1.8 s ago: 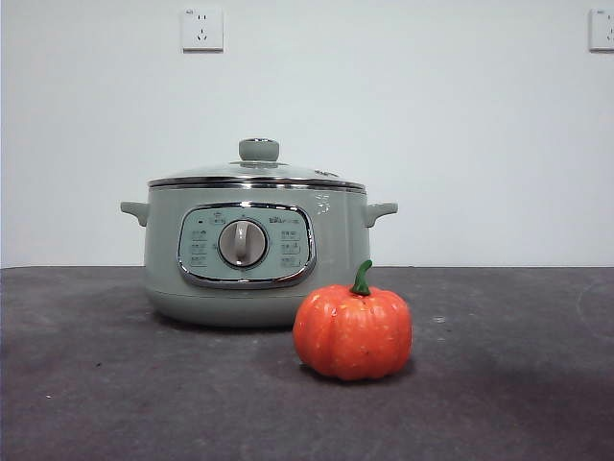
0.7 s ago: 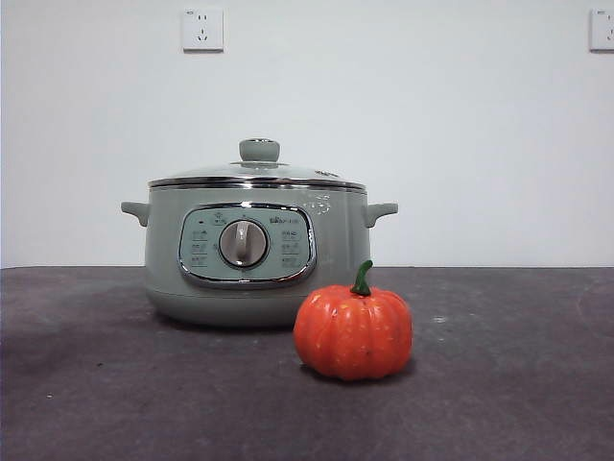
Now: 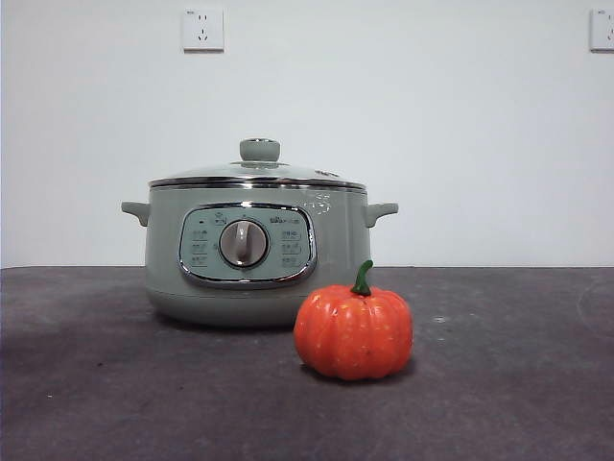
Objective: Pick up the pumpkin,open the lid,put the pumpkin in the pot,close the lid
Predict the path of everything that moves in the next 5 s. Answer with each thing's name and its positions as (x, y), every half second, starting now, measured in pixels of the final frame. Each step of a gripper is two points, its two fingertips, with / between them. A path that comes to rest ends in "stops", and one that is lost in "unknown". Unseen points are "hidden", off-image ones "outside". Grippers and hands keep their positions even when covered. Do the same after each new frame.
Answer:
orange pumpkin: (353, 329) (353, 329) (353, 329) (353, 329) (354, 329) (381, 163) hidden hidden hidden hidden hidden
glass pot lid with knob: (257, 171) (257, 171) (257, 171) (257, 171) (257, 171) (257, 171) (257, 171) (257, 171) (257, 171) (257, 171) (247, 141)
left gripper: outside outside outside outside outside outside outside (220, 126)/(277, 108) (233, 162)/(282, 154) (240, 160)/(275, 157) (230, 123)/(265, 120)
right gripper: outside outside (365, 106)/(439, 167) (317, 265)/(405, 271) (312, 342)/(404, 325) (338, 173)/(436, 179) outside outside outside outside outside

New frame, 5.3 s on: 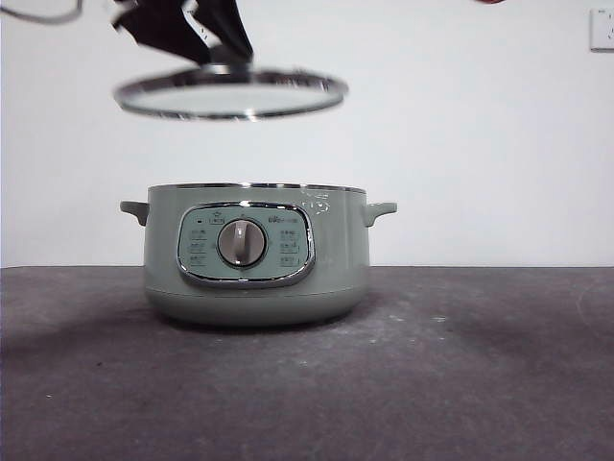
orange pumpkin: (489, 0) (352, 51) (280, 152) hidden hidden hidden hidden hidden hidden hidden hidden
glass pot lid with knob: (230, 90) hidden hidden hidden hidden (140, 10) (213, 70) (252, 139) (258, 166) stops
left gripper: (209, 63)/(248, 60) outside outside outside outside outside (215, 54)/(254, 53) (235, 114)/(273, 113) (243, 149)/(278, 146) (242, 156)/(279, 152) (236, 147)/(282, 140)
right gripper: outside (282, 64)/(355, 87) (247, 160)/(312, 171) (233, 231)/(298, 237) outside outside outside outside outside outside outside

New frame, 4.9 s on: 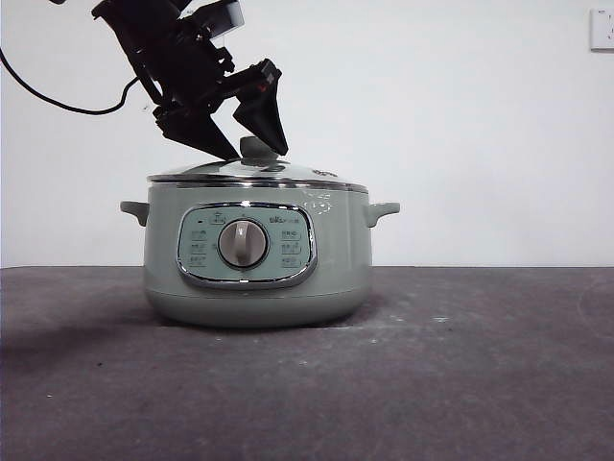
left gripper: (239, 159)/(285, 154) (224, 99)/(272, 86) outside outside outside outside outside outside outside outside outside

